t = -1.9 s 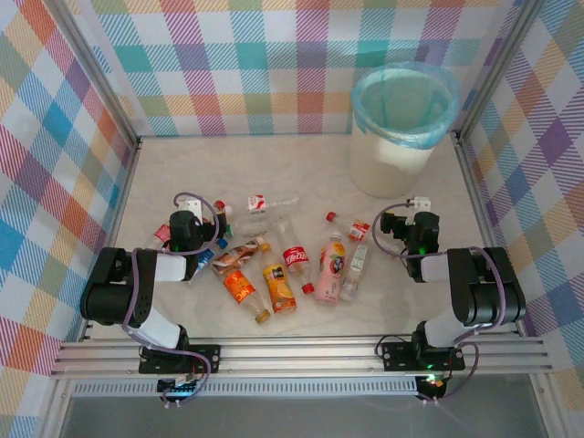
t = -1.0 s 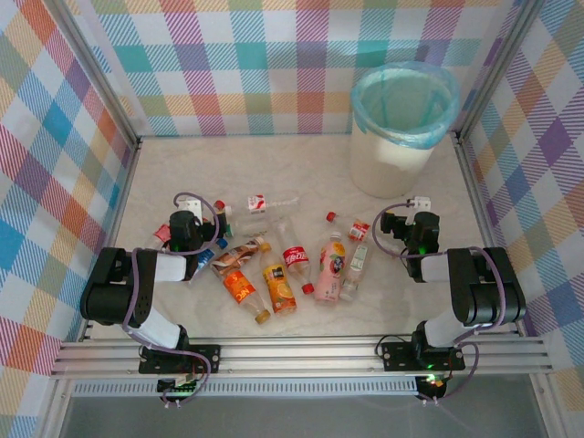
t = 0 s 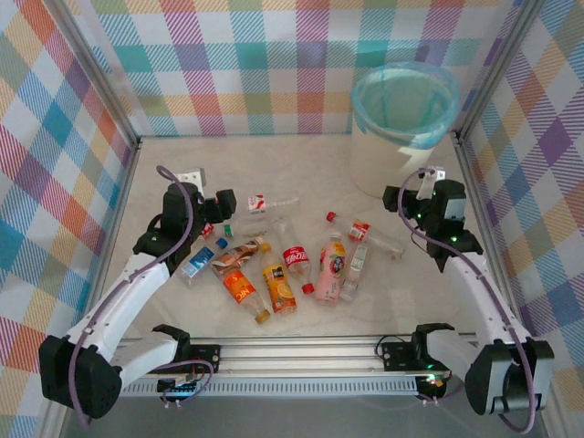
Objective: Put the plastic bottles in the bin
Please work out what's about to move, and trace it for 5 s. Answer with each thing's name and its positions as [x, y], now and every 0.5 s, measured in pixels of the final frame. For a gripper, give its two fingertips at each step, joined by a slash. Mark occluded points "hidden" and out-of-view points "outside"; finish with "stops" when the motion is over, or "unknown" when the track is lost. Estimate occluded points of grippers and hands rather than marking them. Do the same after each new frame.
orange juice bottle with yellow label: [276, 280] [276, 280] [276, 280] [276, 281] [276, 281] [267, 244] [287, 216] [296, 221] [320, 146] [375, 85] [376, 95]
robot's left gripper: [199, 197]/[227, 193] [233, 263]/[260, 259] [264, 282]/[291, 280] [267, 289]/[292, 288] [269, 289]/[287, 288] [258, 250]/[273, 251] [281, 227]/[292, 239] [287, 230]/[297, 241] [269, 194]/[301, 222] [286, 159]/[324, 178] [274, 166]/[311, 176]
robot's right gripper: [389, 189]/[414, 191] [336, 210]/[360, 206] [337, 215]/[362, 211] [338, 216]/[364, 212] [340, 215]/[366, 211] [334, 195]/[352, 190] [305, 178]/[313, 173] [299, 185]/[303, 182] [324, 113]/[333, 109] [383, 51]/[395, 50] [398, 38]/[410, 38]

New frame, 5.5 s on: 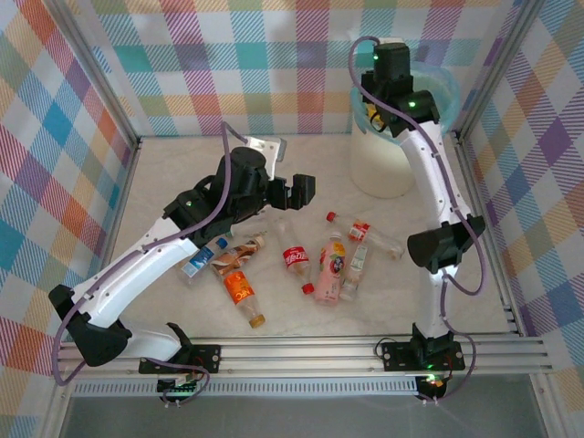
clear bottle with orange label: [241, 293] [241, 293] [241, 293] [241, 293] [241, 293] [241, 293] [239, 268] [240, 243] [246, 233] [250, 225] hidden
robot's left gripper: [273, 171]/[309, 179] [272, 176]/[307, 182] [264, 198]/[297, 203] [229, 263]/[260, 259] [221, 301]/[249, 290] [235, 301]/[256, 292] [234, 286]/[251, 281] [228, 233]/[245, 245] [246, 227]/[259, 245] [249, 223]/[261, 242] [232, 187]/[261, 215]
robot's right gripper: [375, 79]/[386, 79] [365, 82]/[384, 82] [353, 84]/[373, 83] [317, 145]/[337, 140] [300, 207]/[318, 202] [298, 207]/[317, 201] [293, 201]/[312, 195] [266, 207]/[272, 191] [254, 230]/[259, 209] [250, 228]/[254, 212] [273, 174]/[286, 159]

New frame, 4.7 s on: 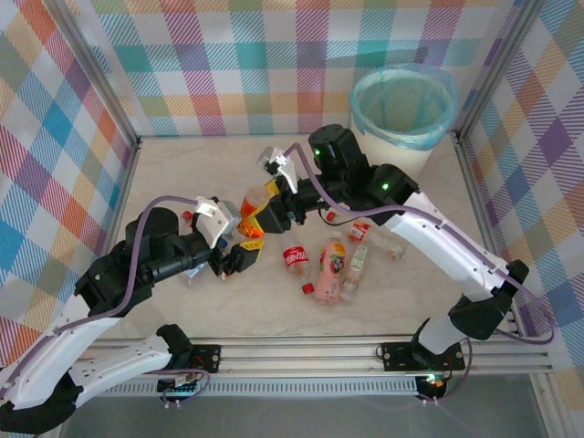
robot's left gripper: [243, 214]/[262, 240] [249, 159]/[281, 182] [319, 103]/[350, 108] [329, 116]/[353, 113] [327, 118]/[351, 114] [326, 120]/[349, 115] [297, 137]/[322, 133] [265, 185]/[291, 184] [252, 247]/[277, 244] [271, 264]/[298, 259] [287, 267]/[311, 261]
robot's right gripper: [251, 219]/[256, 203] [314, 132]/[333, 122] [390, 61]/[415, 58] [371, 94]/[392, 93] [367, 106]/[393, 106] [365, 102]/[391, 103] [361, 100]/[387, 102] [331, 164]/[353, 158] [323, 231]/[339, 220] [328, 252]/[346, 244] [334, 253]/[354, 245]

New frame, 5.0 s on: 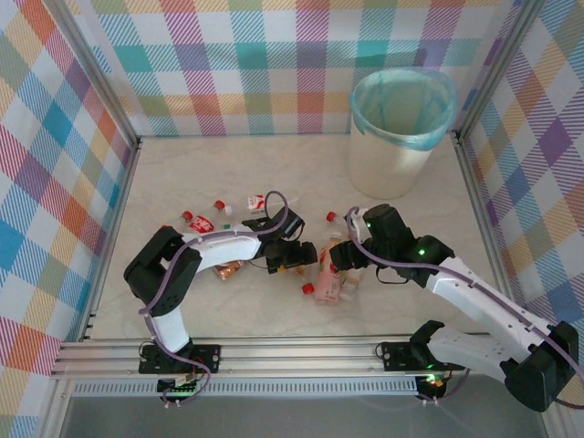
cola bottle with red label: [293, 254] [292, 255] [289, 240] [282, 227] [286, 228] [296, 206] [346, 107] [399, 76] [396, 101] hidden hidden
robot's left gripper: [287, 267]/[312, 261] [290, 267]/[308, 263] [286, 254]/[304, 256] [279, 236]/[293, 250] [282, 237]/[294, 253] [274, 217]/[296, 243] [312, 148]/[340, 167] [357, 119]/[384, 126] [355, 123]/[381, 122] [347, 149]/[372, 148] [345, 145]/[370, 143]
robot's right gripper: [333, 253]/[354, 244] [335, 254]/[355, 245] [324, 215]/[345, 206] [285, 191]/[304, 180] [283, 194]/[295, 187] [293, 174]/[308, 166] [345, 79]/[371, 69] [394, 40]/[422, 34] [387, 72]/[411, 69] [382, 100]/[404, 99] [378, 104]/[407, 103]

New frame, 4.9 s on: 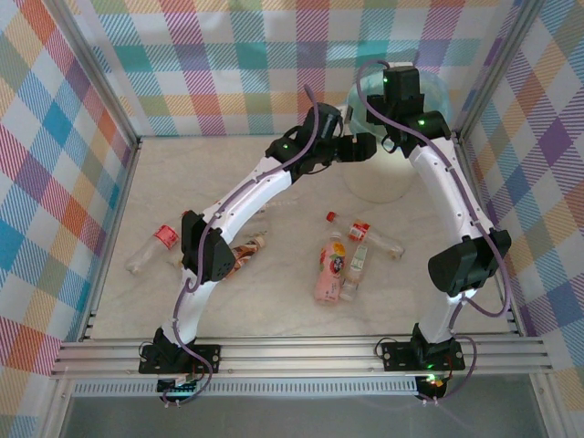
pink bottle: [330, 270] [330, 270] [330, 270] [330, 270] [330, 270] [330, 270] [326, 262] [322, 254] [311, 239] [306, 224] [305, 223]
robot's left gripper: [346, 145]/[371, 144] [345, 143]/[370, 141] [310, 149]/[337, 151] [251, 236]/[279, 243] [294, 274]/[322, 281] [309, 280]/[336, 286] [312, 285]/[338, 291] [312, 287]/[333, 292] [294, 262]/[314, 271] [285, 241]/[303, 257] [284, 240]/[303, 257]
robot's right gripper: [378, 103]/[407, 102] [378, 105]/[408, 103] [363, 94]/[394, 92] [323, 175]/[348, 169] [347, 220]/[373, 216] [360, 230]/[388, 227] [362, 234]/[390, 230] [360, 236]/[387, 232] [342, 210]/[368, 206] [312, 185]/[327, 181] [315, 184]/[321, 182]

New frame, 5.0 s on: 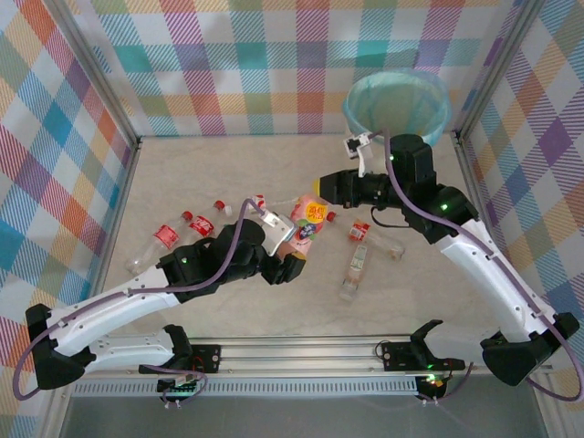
pink bottle: [305, 224] [343, 142] [395, 89] hidden hidden hidden hidden hidden hidden hidden hidden
small clear bottle with pale label: [354, 271] [354, 271] [354, 271] [354, 271] [354, 271] [354, 271] [354, 271] [354, 271] [354, 271] [350, 265] [339, 249]
robot's left gripper: [284, 239]/[303, 257] [277, 178]/[312, 202] [282, 168]/[318, 180] [284, 176]/[318, 182] [283, 179]/[317, 185] [286, 182]/[318, 187] [315, 234]/[345, 246] [338, 262]/[363, 279] [340, 268]/[363, 285] [345, 269]/[362, 282] [338, 251]/[354, 268]
robot's right gripper: [315, 183]/[321, 182] [357, 90]/[368, 87] [395, 58]/[407, 54] [394, 79]/[404, 76] [390, 89]/[411, 84] [388, 86]/[410, 82] [380, 145]/[403, 143] [395, 207]/[420, 206] [399, 214]/[424, 213] [396, 219]/[421, 218] [376, 210]/[400, 204]

